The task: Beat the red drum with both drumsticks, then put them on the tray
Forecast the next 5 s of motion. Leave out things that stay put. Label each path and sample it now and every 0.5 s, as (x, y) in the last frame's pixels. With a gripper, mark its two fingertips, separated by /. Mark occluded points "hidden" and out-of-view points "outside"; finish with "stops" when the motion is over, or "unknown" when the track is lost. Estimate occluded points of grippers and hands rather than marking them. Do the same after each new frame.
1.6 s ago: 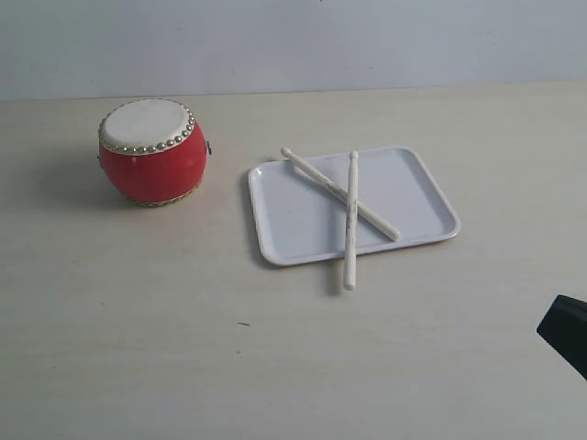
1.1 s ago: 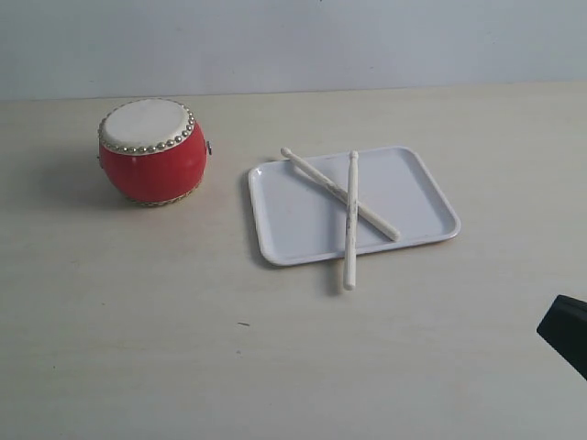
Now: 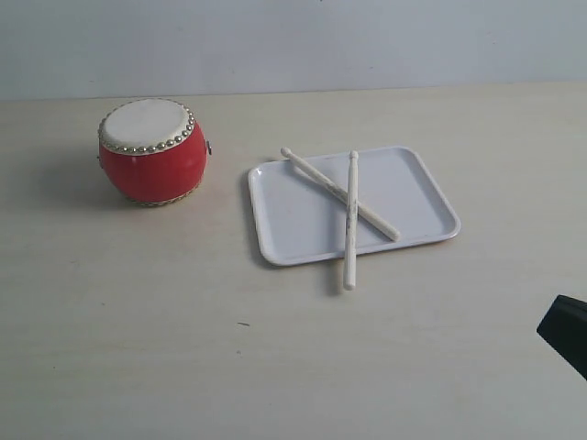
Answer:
robot's right gripper: (544, 326)/(545, 326) (546, 324)/(546, 324) outside outside outside outside stops

